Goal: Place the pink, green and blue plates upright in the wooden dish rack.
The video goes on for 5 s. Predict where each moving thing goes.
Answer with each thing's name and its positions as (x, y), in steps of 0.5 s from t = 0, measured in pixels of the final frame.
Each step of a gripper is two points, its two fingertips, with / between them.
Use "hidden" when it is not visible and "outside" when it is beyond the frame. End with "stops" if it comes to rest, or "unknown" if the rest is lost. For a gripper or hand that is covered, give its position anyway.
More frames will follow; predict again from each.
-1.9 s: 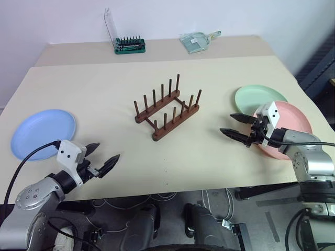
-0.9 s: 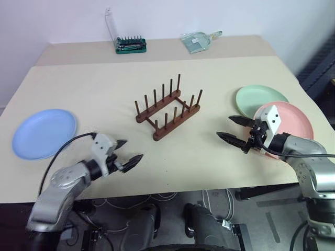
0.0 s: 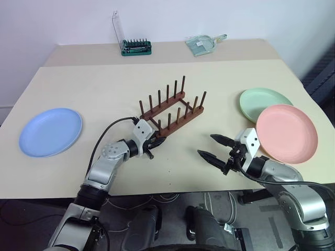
wooden dish rack: (173, 110) (189, 127) (186, 127) (186, 125) (184, 117) (184, 114) (189, 115) stops
pink plate: (287, 133) (287, 133) (282, 131) (282, 131) (280, 130) (280, 130) (286, 133) (286, 133) (293, 119) (247, 59) (223, 62)
blue plate: (51, 132) (51, 132) (46, 135) (47, 135) (46, 135) (45, 136) (50, 133) (50, 134) (49, 134) stops
left gripper: (159, 131)/(166, 138) (164, 144)/(170, 154) (155, 156)/(157, 159) (164, 153)/(165, 154) (164, 140)/(165, 142) (162, 140)/(163, 141) (177, 152)/(178, 154) (182, 156)/(183, 158) (182, 157)/(183, 159) (175, 148)/(176, 149) (165, 145)/(166, 147)
right gripper: (210, 135)/(197, 151) (215, 143)/(202, 159) (219, 152)/(215, 157) (213, 144)/(212, 146) (210, 133)/(209, 135) (214, 134)/(213, 136) (259, 134)/(241, 146) (268, 144)/(259, 149) (274, 135)/(270, 137) (249, 75)/(240, 77) (233, 71)/(225, 73)

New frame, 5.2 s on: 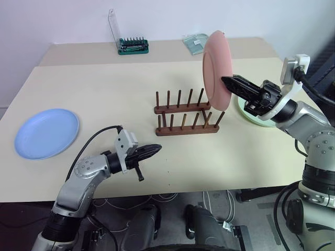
pink plate: (217, 71) (217, 78) (219, 87) (217, 94) (213, 94) stops
green plate: (265, 107) (265, 107) (265, 106) (263, 106) (262, 104) (277, 88) (282, 30) (198, 35) (191, 60) (187, 79) (187, 95)
blue plate: (47, 134) (47, 134) (46, 134) (45, 135) (43, 137) (43, 137) (42, 137) stops
left gripper: (161, 145)/(162, 147) (161, 145)/(162, 146) (162, 145)/(163, 147) (163, 147)/(164, 148) (165, 147)/(166, 149) (162, 146)/(163, 147) (152, 139)/(153, 140) (146, 140)/(147, 142) stops
right gripper: (229, 76)/(221, 78) (229, 80)/(221, 81) (263, 79)/(247, 84) (288, 84)/(265, 95) (257, 113)/(242, 126) (260, 105)/(256, 106) (272, 51)/(262, 54) (217, 40)/(205, 43) (203, 60)/(193, 62) (195, 73)/(186, 74) (199, 70)/(183, 71)

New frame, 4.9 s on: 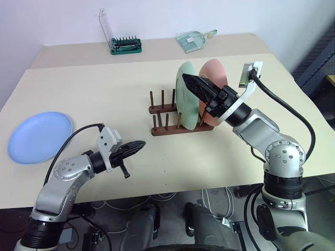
wooden dish rack: (183, 113) (183, 113) (181, 113) (182, 113) (182, 113) (181, 113) (180, 113) (180, 113) (179, 113) (177, 113) (175, 112)
pink plate: (213, 93) (213, 93) (210, 93) (212, 93) (212, 93) (211, 93) (210, 93) (209, 93) (209, 93) (206, 92) (204, 92)
green plate: (187, 95) (187, 95) (184, 95) (186, 95) (187, 95) (185, 95) (184, 95) (183, 95) (183, 95) (181, 94) (179, 94)
blue plate: (40, 138) (41, 137) (38, 139) (45, 123) (51, 105) (70, 66) (110, 60) (128, 54) (126, 58) (118, 41) (132, 63)
left gripper: (145, 141)/(146, 143) (143, 140)/(144, 141) (21, 120)/(49, 115) (6, 118)/(19, 114) (13, 105)/(21, 103) (28, 64)/(30, 63) (69, 54)/(72, 52) (86, 47)/(89, 46) (23, 42)/(50, 25) (15, 92)/(30, 90) (79, 124)/(102, 130)
right gripper: (197, 76)/(182, 75) (209, 45)/(188, 58) (158, 77)/(150, 113) (153, 83)/(146, 118) (152, 86)/(146, 122) (149, 83)/(143, 119) (141, 83)/(137, 109) (132, 97)/(134, 101) (130, 93)/(130, 98) (124, 71)/(116, 76) (137, 69)/(126, 71)

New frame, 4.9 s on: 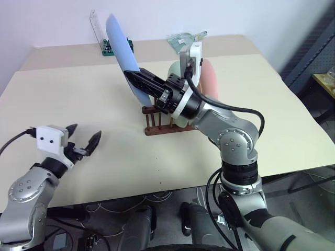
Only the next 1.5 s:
blue plate: (128, 61) (145, 71) (149, 79) (152, 94)
left gripper: (77, 124)/(101, 130) (84, 124)/(106, 131) (87, 124)/(110, 131) (88, 123)/(111, 131)
right gripper: (134, 69)/(124, 72) (147, 69)/(138, 69) (150, 72)/(142, 72) (154, 73)/(140, 73)

